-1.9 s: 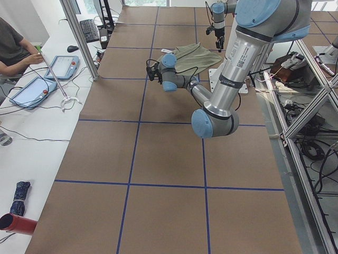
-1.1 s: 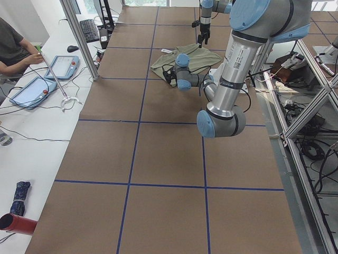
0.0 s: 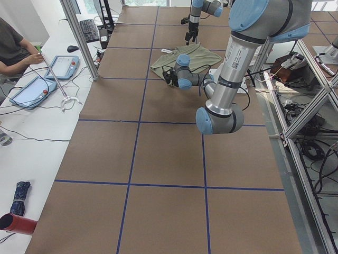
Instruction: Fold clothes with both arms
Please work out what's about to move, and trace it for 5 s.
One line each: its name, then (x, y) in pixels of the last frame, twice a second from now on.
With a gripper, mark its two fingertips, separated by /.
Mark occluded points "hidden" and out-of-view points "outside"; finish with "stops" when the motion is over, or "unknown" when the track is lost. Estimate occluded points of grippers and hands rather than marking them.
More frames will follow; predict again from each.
olive green shirt: (186, 62) (172, 69) (158, 75) stops
robot's left gripper: (171, 84)/(171, 84) (141, 82)/(141, 82) (121, 83)/(121, 83) (127, 82)/(125, 76) (139, 81)/(137, 73) stops
robot's right gripper: (187, 46)/(193, 43) (187, 45)/(192, 42) (185, 46)/(190, 44) (182, 52)/(187, 50) (187, 62)/(188, 57) (189, 64)/(186, 59) (189, 65)/(185, 61) (188, 66)/(185, 62) (187, 64)/(187, 64) (184, 59)/(184, 59) (186, 58)/(186, 58)

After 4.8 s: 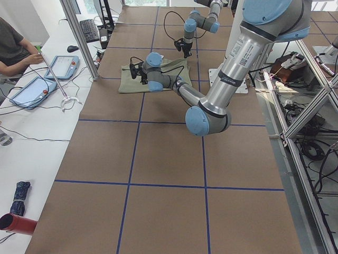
robot's right gripper: (185, 58)/(185, 58) (187, 59)/(186, 58) (184, 60)/(180, 54) (173, 62)/(169, 54) (170, 64)/(166, 56) (163, 56)/(159, 48) (157, 55)/(153, 47) (151, 61)/(148, 53) (154, 67)/(150, 59) (152, 66)/(149, 57) (149, 57)/(145, 49)

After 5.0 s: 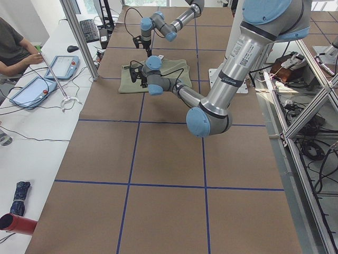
robot's right gripper: (149, 57)/(145, 49) (150, 57)/(147, 49) (162, 58)/(162, 51) (173, 61)/(176, 55) (178, 64)/(185, 60) (179, 63)/(185, 60) (179, 64)/(185, 61) (179, 65)/(185, 61) (181, 64)/(184, 62) stops

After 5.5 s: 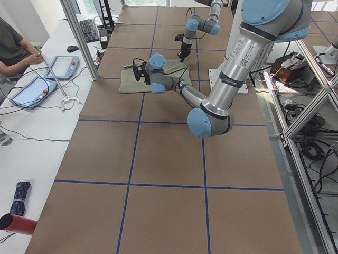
robot's left gripper: (144, 82)/(142, 74) (152, 79)/(149, 71) (158, 79)/(155, 71) (171, 79)/(168, 72) (183, 84)/(178, 77) (189, 89)/(185, 82) (192, 91)/(187, 84) (192, 89)/(188, 85) (191, 85)/(191, 85) (182, 74)/(182, 74) (156, 71)/(156, 71)
robot's right gripper: (181, 62)/(182, 62) (183, 62)/(184, 62) (187, 62)/(187, 62) (187, 62)/(187, 62) (187, 62)/(188, 62) (187, 62)/(188, 62) (187, 62)/(188, 62) (188, 62)/(188, 61) (187, 61)/(188, 61) (180, 55)/(180, 55) (160, 51)/(160, 51)

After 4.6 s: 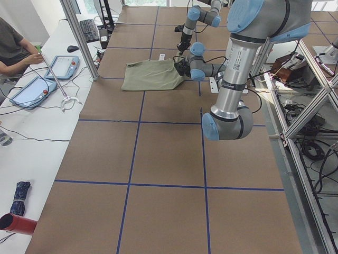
olive green shirt: (155, 74) (150, 74) (144, 75) (139, 75) stops
robot's left gripper: (180, 73)/(180, 73) (154, 72)/(154, 72) (135, 78)/(135, 78) (125, 84)/(125, 84) (117, 88)/(115, 82) (118, 85)/(116, 78) (124, 85)/(122, 77) (126, 83)/(124, 76) stops
robot's right gripper: (178, 54)/(178, 54) (157, 52)/(158, 52) (139, 55)/(140, 55) (134, 58)/(134, 58) (124, 53)/(129, 49) (127, 53)/(133, 48) (135, 59)/(140, 54) (136, 60)/(140, 55) (132, 62)/(138, 59) (131, 63)/(137, 62) (134, 66)/(139, 65)

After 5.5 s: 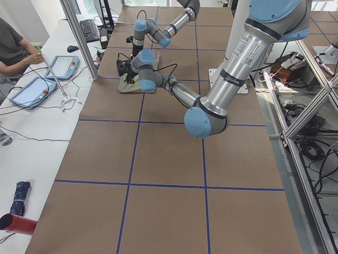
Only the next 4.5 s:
robot's left gripper: (125, 81)/(124, 73) (125, 82)/(124, 74) (125, 84)/(123, 76) (126, 86)/(124, 78) (128, 88)/(127, 81) (125, 103)/(126, 95) (121, 128)/(125, 120) (126, 148)/(132, 135) (126, 159)/(135, 143) (129, 171)/(137, 154)
robot's right gripper: (136, 66)/(136, 66) (130, 60)/(130, 60) (124, 57)/(124, 57) (121, 56)/(124, 56) (121, 45)/(127, 42) (131, 31)/(135, 27) (142, 17)/(143, 14) (155, 13)/(155, 9) (159, 10)/(159, 6) (160, 9)/(160, 5)

